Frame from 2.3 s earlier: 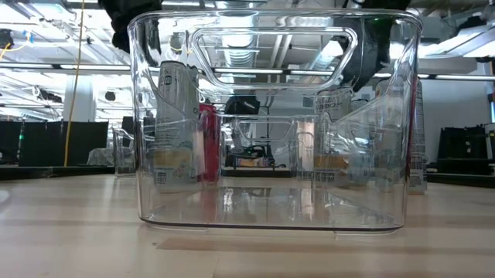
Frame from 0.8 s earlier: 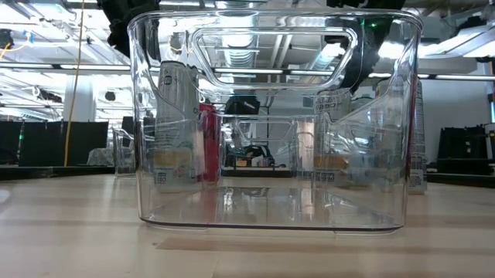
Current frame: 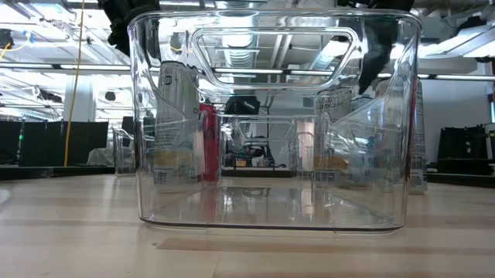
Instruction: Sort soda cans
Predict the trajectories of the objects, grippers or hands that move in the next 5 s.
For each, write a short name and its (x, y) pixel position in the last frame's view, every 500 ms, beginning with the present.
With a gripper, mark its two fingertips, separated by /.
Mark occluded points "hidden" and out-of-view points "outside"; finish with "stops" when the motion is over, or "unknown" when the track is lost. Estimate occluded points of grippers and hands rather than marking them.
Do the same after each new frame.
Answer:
white slim can with blue label: (362, 141) (362, 141) (362, 141) (362, 141) (362, 141) (353, 118) (337, 80) (258, 80) (210, 95) (190, 110) (186, 125)
robot's left gripper: (147, 64)/(158, 59) (145, 66)/(155, 61) (141, 67)/(152, 62) (141, 67)/(151, 61) (140, 66)/(151, 62) (149, 69)/(159, 63) (168, 88)/(174, 84) (184, 74)/(190, 67) (195, 82)/(197, 79) stops
robot's right gripper: (359, 88)/(358, 95) (363, 96)/(361, 101) (354, 94)/(349, 100) (365, 107)/(358, 111) (357, 112)/(354, 115) (354, 106)/(352, 109) (331, 73)/(331, 76) (268, 56)/(272, 61) (224, 65)/(228, 70) (196, 60)/(203, 65) (196, 58)/(203, 63)

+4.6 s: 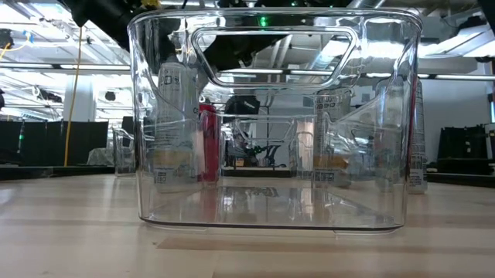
white slim can with blue label: (188, 113) (185, 128) (182, 141) stops
robot's left gripper: (192, 86)/(194, 82) (195, 83)/(197, 79) (199, 73)/(205, 70) (190, 69)/(200, 66) (171, 88)/(183, 83) (180, 99)/(192, 96) (183, 121)/(195, 120) (179, 127)/(196, 124) (177, 114)/(193, 113) (161, 70)/(173, 64) (165, 16)/outside
robot's right gripper: (196, 59)/(203, 65) (195, 57)/(202, 63) (205, 36)/(213, 51) (228, 20)/(232, 37) (237, 28)/(242, 44) (239, 38)/(246, 52) (242, 43)/(247, 57) (245, 61)/(251, 71) (261, 51)/(268, 57) (309, 39)/(318, 41) (360, 62)/(371, 67)

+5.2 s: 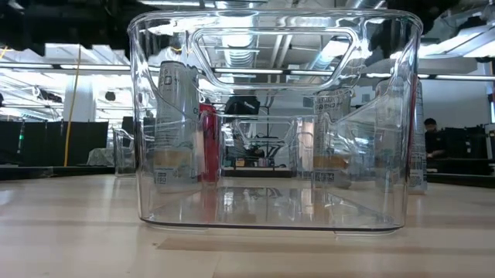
white slim can with orange label: (333, 137) (333, 137) (341, 139) (343, 140) (342, 140) (347, 96) (352, 81) (356, 108) (358, 134) (359, 142) (359, 142)
robot's left gripper: (177, 37)/(170, 16) (206, 21)/outside (214, 31)/(209, 12) (214, 32)/(210, 15) (212, 32)/(211, 20) (202, 23)/(205, 9) (195, 24)/(197, 8) (194, 25)/(197, 10) (193, 27)/(197, 11) (191, 34)/(195, 20) (190, 38)/(194, 22)
robot's right gripper: (360, 52)/(362, 65) (340, 77)/(338, 90) (332, 82)/(328, 101) (340, 93)/(335, 110) (337, 98)/(335, 109) (337, 58)/(337, 68) (354, 51)/(360, 58) (353, 88)/(361, 93) (349, 113)/(358, 116) (350, 126)/(360, 129) (351, 110)/(366, 115)

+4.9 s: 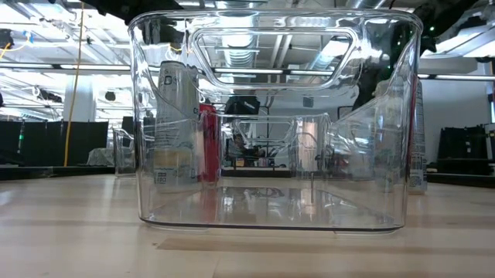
robot's left gripper: (190, 37)/(194, 22) (188, 41)/(193, 27) (182, 45)/(191, 33) (186, 35)/(194, 25) (187, 29)/(195, 19) stops
robot's right gripper: (350, 114)/(365, 119) (359, 85)/(371, 92) (373, 40)/(370, 61) (365, 53)/(365, 72) (396, 65)/(386, 80) (398, 78)/(387, 88) (396, 77)/(386, 88) (392, 69)/(384, 83) (385, 56)/(379, 69) (367, 46)/(364, 60) (393, 60)/(384, 74)

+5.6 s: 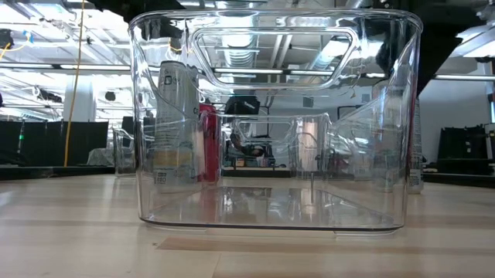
white slim can with black print: (399, 136) (392, 116) (385, 97) (378, 85) (374, 112) (372, 134) (372, 140) stops
robot's left gripper: (188, 33)/(194, 20) (187, 37)/(193, 24) (187, 36)/(192, 23) (187, 35)/(192, 23) (187, 36)/(192, 24) (187, 36)/(192, 24) (187, 35)/(193, 22) (187, 35)/(193, 22) (183, 42)/(187, 34) (176, 52)/(178, 40) (159, 44)/(154, 34)
robot's right gripper: (410, 100)/(392, 104) (390, 94)/(382, 100) (379, 65)/(377, 71) (377, 63)/(384, 66) (369, 89)/(376, 90) (377, 107)/(384, 107) (376, 117)/(383, 117) (369, 114)/(379, 115) (362, 80)/(376, 86) (363, 31)/(371, 46) (345, 7)/(344, 33)

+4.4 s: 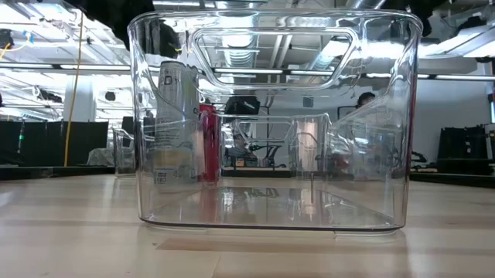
white slim can with orange label: (175, 127) (175, 127) (176, 127) (179, 127) (179, 126) (184, 74) (211, 54) (258, 70) (295, 88) (314, 109) (319, 121)
robot's left gripper: (179, 53)/(182, 41) (160, 46)/(155, 34) (162, 61)/(161, 54) (185, 93)/(193, 91) (188, 92)/(196, 88) (187, 45)/(195, 32) (209, 28)/(214, 12) (254, 43)/(260, 33) (294, 70)/(301, 65) (310, 81)/(318, 77) (321, 100)/(331, 97)
robot's right gripper: (364, 28)/(374, 42) (349, 16)/(349, 39) (335, 3)/(333, 30) (323, 29)/(325, 50) (323, 29)/(324, 50) (324, 4)/(321, 29) outside/(329, 4) outside/(331, 12) outside/(338, 14) outside/(341, 19) outside/(341, 19)

